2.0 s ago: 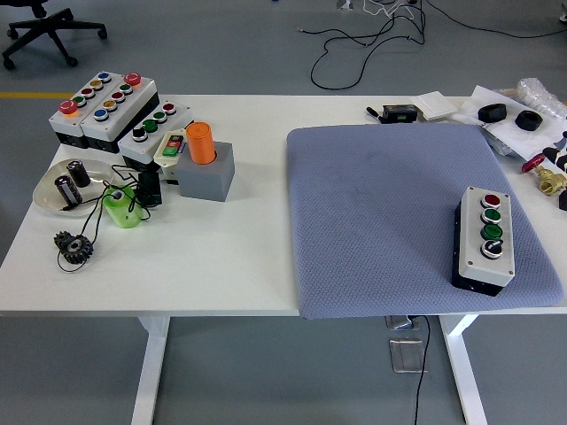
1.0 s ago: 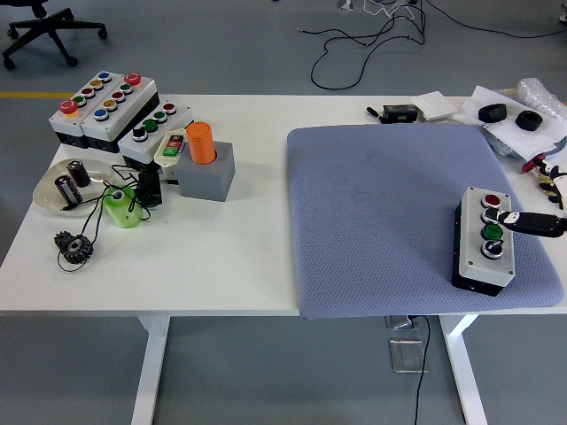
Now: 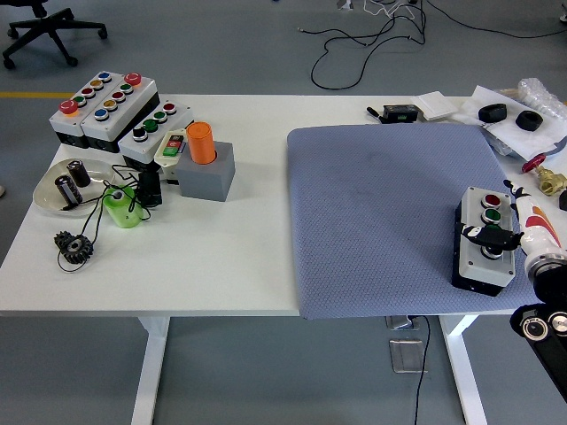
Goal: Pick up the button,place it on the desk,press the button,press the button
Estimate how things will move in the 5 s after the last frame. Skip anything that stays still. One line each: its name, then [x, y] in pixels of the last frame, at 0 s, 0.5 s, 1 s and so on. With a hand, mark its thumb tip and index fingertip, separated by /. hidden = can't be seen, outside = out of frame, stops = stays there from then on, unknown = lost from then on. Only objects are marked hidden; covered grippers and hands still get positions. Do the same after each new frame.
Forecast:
white and black four-button control box: [484, 240] [484, 240] [482, 240] [485, 239] [492, 237] [487, 234] [471, 219] [452, 211] [433, 222] [430, 227] [435, 228]
white and black robot hand: [461, 228]/[505, 182] [459, 233]/[499, 183] [456, 238]/[492, 189] [460, 235]/[494, 190] [469, 230]/[498, 190] [464, 227]/[489, 188] [450, 210]/[464, 177] [433, 200]/[440, 171] [415, 219]/[415, 186] [415, 232]/[409, 197] [425, 233]/[413, 185]

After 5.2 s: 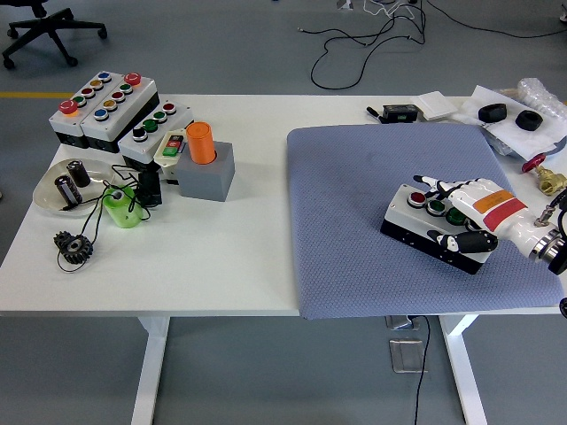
white and black four-button control box: [438, 228] [438, 229] [438, 229] [438, 229] [439, 228] [443, 224] [443, 219] stops
white and black robot hand: [429, 233]/[415, 178] [446, 231]/[427, 171] [462, 239]/[448, 176] [467, 257]/[455, 193] [470, 262]/[465, 191] [480, 248]/[480, 179] [482, 229]/[482, 162] [473, 207]/[477, 137] [462, 189]/[462, 129] [446, 195]/[433, 164] [437, 205]/[423, 186]

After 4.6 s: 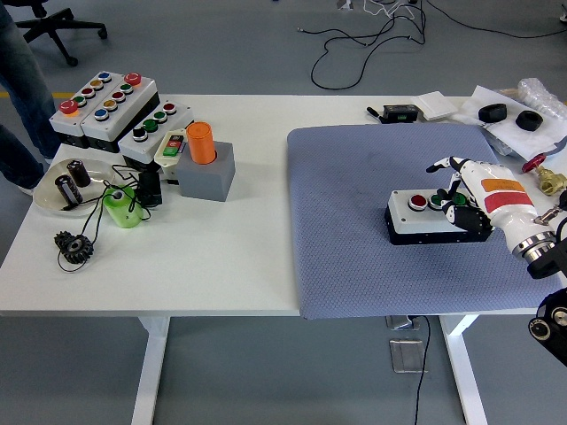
white and black robot hand: [442, 198]/[427, 170] [436, 207]/[422, 189] [438, 214]/[420, 202] [434, 218]/[417, 204] [430, 220]/[415, 205] [429, 212]/[415, 200] [442, 210]/[427, 198] [451, 210]/[437, 198] [453, 214]/[440, 200] [458, 200]/[445, 183] [478, 153]/[471, 127]

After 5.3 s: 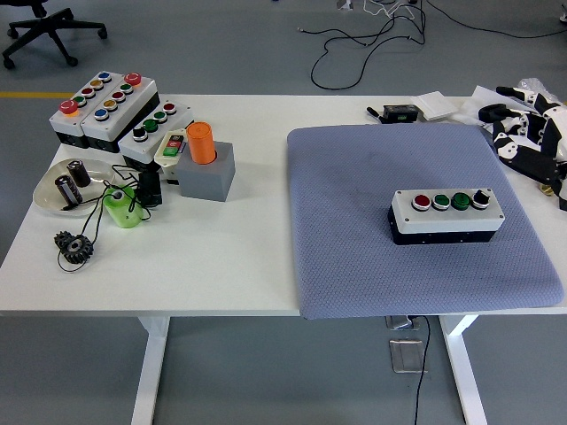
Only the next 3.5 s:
white and black robot hand: [496, 126]/[497, 90] [555, 134]/[542, 89] [565, 148]/[551, 104] [565, 154]/[547, 112] [565, 160]/[551, 113] [565, 164]/[555, 117] [565, 167]/[557, 120] [565, 168]/[557, 121]

